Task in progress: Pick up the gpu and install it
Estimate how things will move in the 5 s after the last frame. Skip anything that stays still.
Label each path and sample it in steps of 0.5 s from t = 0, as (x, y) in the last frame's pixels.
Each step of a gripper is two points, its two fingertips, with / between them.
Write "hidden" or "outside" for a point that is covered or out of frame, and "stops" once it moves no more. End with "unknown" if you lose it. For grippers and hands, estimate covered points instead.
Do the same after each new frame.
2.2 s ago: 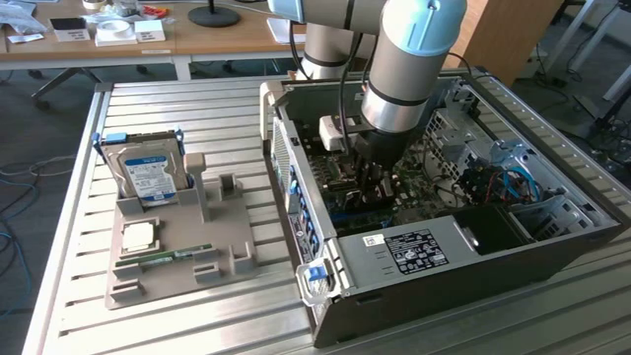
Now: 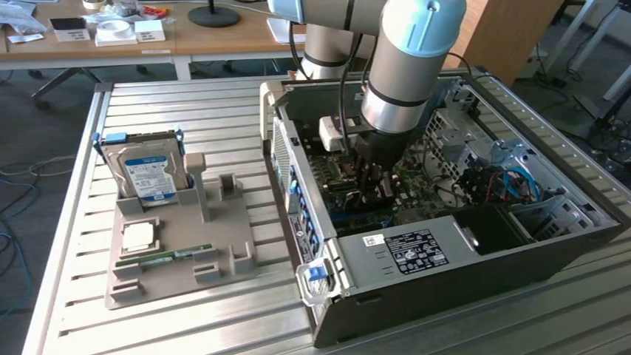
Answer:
gripper: (358, 197)/(362, 205) (358, 197)/(362, 205) (358, 196)/(362, 207) (357, 194)/(363, 208) (357, 193)/(363, 208) (357, 193)/(363, 208) (357, 193)/(363, 207) (358, 191)/(364, 205) (359, 187)/(365, 202) (360, 184)/(366, 198) (361, 181)/(367, 196)

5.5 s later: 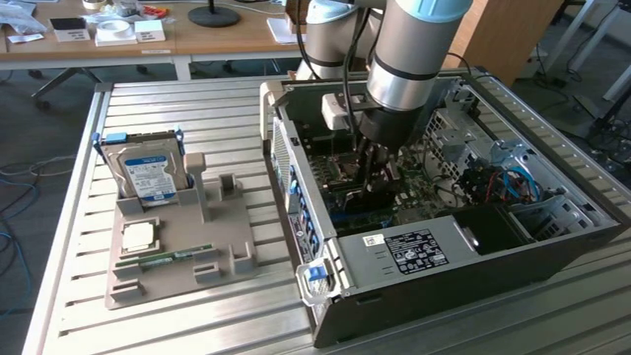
gripper: (361, 180)/(367, 195) (361, 180)/(367, 195) (361, 180)/(367, 195) (362, 179)/(368, 193) (362, 176)/(369, 191) (363, 174)/(370, 188) (364, 170)/(371, 184) (365, 167)/(372, 181) (366, 164)/(373, 179) stops

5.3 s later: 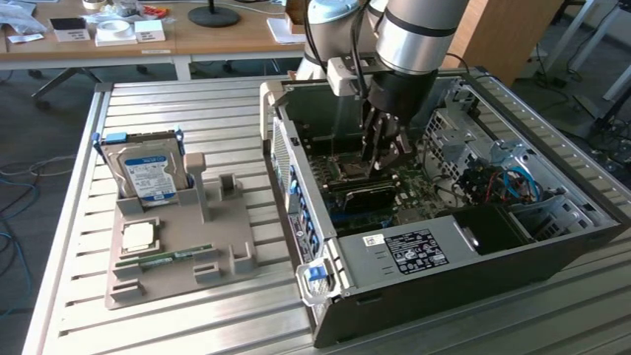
gripper: (367, 160)/(374, 175) (367, 160)/(374, 175) (368, 163)/(373, 173) (370, 167)/(371, 169) (370, 168)/(370, 168) (370, 168)/(370, 168) (370, 168)/(370, 168) (369, 171)/(370, 171) stops

